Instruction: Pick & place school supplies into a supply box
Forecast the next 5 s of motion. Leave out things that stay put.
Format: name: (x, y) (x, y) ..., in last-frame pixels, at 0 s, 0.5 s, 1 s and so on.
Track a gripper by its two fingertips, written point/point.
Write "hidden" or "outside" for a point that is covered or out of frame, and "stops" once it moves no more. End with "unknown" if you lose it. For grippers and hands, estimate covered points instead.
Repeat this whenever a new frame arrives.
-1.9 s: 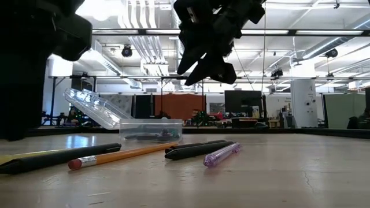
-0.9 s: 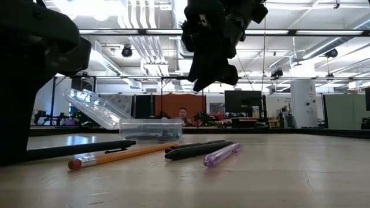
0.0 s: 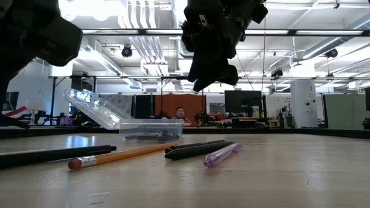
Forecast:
yellow highlighter: (7, 155) (9, 155) (6, 154) (4, 153) (34, 133) (86, 100) (139, 72) (152, 129) (145, 135) stops
robot's left gripper: outside outside outside outside outside (33, 113)/(34, 113) (150, 68)/(150, 68) (152, 98)/(157, 94) (159, 88)/(165, 82) (162, 73)/(168, 65) (133, 53)/(139, 45)
robot's right gripper: (190, 82)/(195, 90) (191, 83)/(195, 91) (191, 85)/(196, 93) (191, 85)/(196, 93) (192, 86)/(197, 94) (192, 71)/(196, 78) (210, 52)/(213, 59) (230, 65)/(233, 69) (237, 67)/(238, 73) (245, 112)/(234, 112) (224, 120)/(216, 119)

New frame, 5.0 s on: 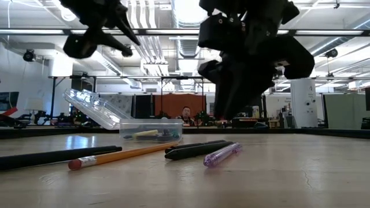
black pen with clip: (55, 158) (55, 158) (53, 157) (43, 155) (43, 155) (43, 155) (43, 155) (43, 155) (43, 155) (43, 152) (63, 128)
slim black pen: (195, 147) (194, 147) (194, 138) (213, 94) (165, 99) (157, 132) stops
orange pencil with eraser: (124, 154) (124, 154) (119, 154) (95, 151) (95, 151) (95, 151) (95, 151) (95, 151) (95, 151) (95, 151) (110, 152)
robot's left gripper: (133, 53)/(139, 45) (128, 36)/(133, 28) (128, 36)/(133, 28) (128, 36)/(133, 29) (128, 36)/(132, 28) (127, 35)/(132, 27) (124, 38)/(129, 29) (26, 82)/(36, 78) (27, 150)/(42, 144) (45, 111)/(56, 107) (30, 147)/(36, 148)
robot's right gripper: (224, 120)/(216, 119) (212, 136)/(206, 134) (212, 152)/(207, 150) (210, 97)/(210, 98) (164, 96)/(166, 99) (165, 68)/(170, 79) (259, 79)/(255, 87) (284, 97)/(278, 103) stops

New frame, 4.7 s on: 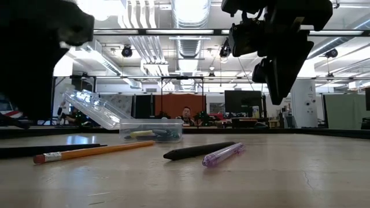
black pen with clip: (43, 151) (76, 113) (109, 74) (139, 61) (154, 130) (157, 132) stops
orange pencil with eraser: (95, 151) (119, 153) (144, 156) (164, 158) (164, 158) (164, 158) (164, 158) (160, 157) (151, 156) (141, 156) (131, 155)
thick black stylus pen: (200, 150) (201, 150) (202, 151) (202, 151) (202, 151) (202, 151) (202, 151) (202, 149) (198, 148) (192, 148) (187, 147)
translucent purple pen: (224, 154) (224, 154) (224, 154) (224, 154) (224, 154) (224, 154) (224, 154) (225, 152) (204, 147) (176, 140) (149, 133)
robot's left gripper: (37, 119)/(46, 118) (25, 163)/(30, 165) (28, 145)/(29, 144) (148, 62)/(149, 61) (153, 97)/(158, 92) (161, 33)/(166, 24) (143, 10)/outside (136, 5)/outside (124, 16)/(129, 3) (117, 16)/(122, 2) (123, 31)/(129, 18)
robot's right gripper: (281, 98)/(277, 104) (282, 99)/(277, 105) (287, 104)/(282, 109) (300, 131)/(295, 134) (293, 102)/(287, 108) (299, 104)/(278, 108) (247, 129)/(223, 128) (248, 169)/(233, 165) (221, 93)/(221, 93) (162, 84)/(166, 88) (184, 77)/(190, 83)

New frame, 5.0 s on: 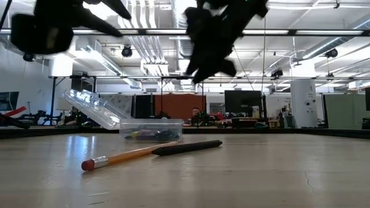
orange pencil with eraser: (131, 155) (131, 155) (131, 155) (122, 153) (73, 150) (113, 81) (145, 72) (157, 116) (159, 124) stops
thick black stylus pen: (187, 147) (187, 147) (187, 147) (189, 148) (190, 148) (190, 148) (190, 148) (190, 148) (190, 148) (190, 148) (197, 148)
robot's left gripper: (123, 31)/(129, 18) (145, 110)/(153, 107) (150, 131)/(158, 130) (130, 175)/(138, 174) (68, 178)/(68, 178) (134, 86)/(134, 85) (161, 67)/(161, 67) (151, 102)/(151, 102) (163, 31)/(163, 31) (138, 6)/(138, 6) outside
robot's right gripper: (184, 77)/(190, 83) (238, 74)/(242, 76) (245, 82)/(249, 83) (249, 85)/(252, 86) (259, 96)/(262, 95) (259, 88)/(262, 88) (255, 53)/(262, 57) (269, 52)/(275, 57) (275, 83)/(262, 85) (233, 121)/(206, 111) (210, 155)/(191, 147)

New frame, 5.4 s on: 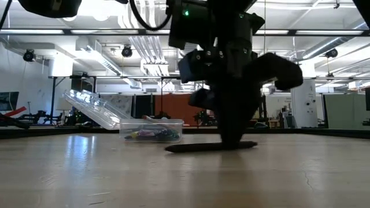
yellow highlighter: (143, 135) (142, 135) (142, 135) (145, 135) (151, 135) (152, 135) (153, 135) (153, 135) (153, 135) (153, 135) (158, 135)
black pen with clip: (157, 133) (157, 133) (156, 133) (160, 133) (167, 134) (168, 134) (169, 135) (169, 135) (169, 135) (169, 135) (175, 135)
slim black pen: (158, 135) (157, 135) (157, 135) (160, 135) (167, 135) (169, 135) (169, 136) (169, 136) (169, 136) (170, 136) (176, 136)
orange pencil with eraser: (159, 124) (159, 124) (158, 124) (161, 125) (165, 126) (165, 127) (165, 128) (165, 128) (165, 128) (165, 128) (171, 128)
thick black stylus pen: (211, 147) (186, 131) (161, 116) (161, 121) (163, 126) (165, 129) (167, 132) (167, 133) (167, 133) (167, 133) (173, 133)
translucent purple pen: (149, 133) (148, 133) (148, 133) (150, 133) (157, 134) (158, 134) (158, 134) (158, 134) (158, 134) (159, 134) (165, 134)
clear plastic box with hinged lid: (138, 123) (137, 123) (137, 123) (140, 123) (147, 123) (148, 123) (148, 123) (148, 123) (148, 123) (148, 123) (155, 118)
robot's left gripper: outside (122, 0)/(122, 0) outside outside outside outside outside (92, 22)/(92, 22) (54, 78)/(54, 78) (75, 115)/(75, 115) (111, 101)/(111, 101)
robot's right gripper: (239, 163)/(237, 163) (193, 72)/(193, 73) (163, 118)/(166, 120) (159, 122)/(162, 124) (154, 114)/(160, 118) (167, 110)/(171, 113) (167, 120)/(171, 121) (208, 85)/(210, 88) (227, 108)/(230, 110) (223, 114)/(226, 115) (214, 121)/(218, 123)

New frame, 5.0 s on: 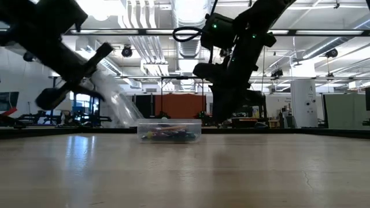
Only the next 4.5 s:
yellow highlighter: (158, 135) (169, 135) (163, 136) (152, 137) (145, 138) (142, 138) stops
black pen with clip: (175, 135) (187, 135) (183, 136) (172, 136) (166, 136) (163, 137) (158, 136) stops
slim black pen: (176, 136) (188, 136) (184, 137) (173, 137) (167, 138) (163, 138) (160, 138) stops
orange pencil with eraser: (171, 128) (184, 129) (181, 128) (170, 127) (165, 127) (162, 128) (158, 128) stops
thick black stylus pen: (173, 133) (185, 134) (182, 134) (171, 134) (165, 134) (162, 135) (158, 134) stops
translucent purple pen: (165, 134) (176, 134) (172, 134) (160, 134) (154, 135) (151, 135) (147, 134) stops
clear plastic box with hinged lid: (155, 118) (174, 116) (176, 122) (165, 127) (159, 128) (157, 128) (153, 127) stops
robot's left gripper: (111, 101)/(111, 101) (152, 93)/(152, 93) (176, 99)/(176, 99) (165, 118)/(165, 118) (158, 123)/(158, 123) (159, 116)/(159, 116) (161, 39)/(161, 39) outside outside (122, 15)/(122, 15)
robot's right gripper: (214, 121)/(218, 123) (205, 120)/(209, 122) (228, 118)/(230, 119) (205, 84)/(207, 87) (194, 124)/(197, 126) (202, 135)/(205, 137) (212, 70)/(213, 72) outside (282, 8)/(279, 14) (291, 32)/(288, 37)

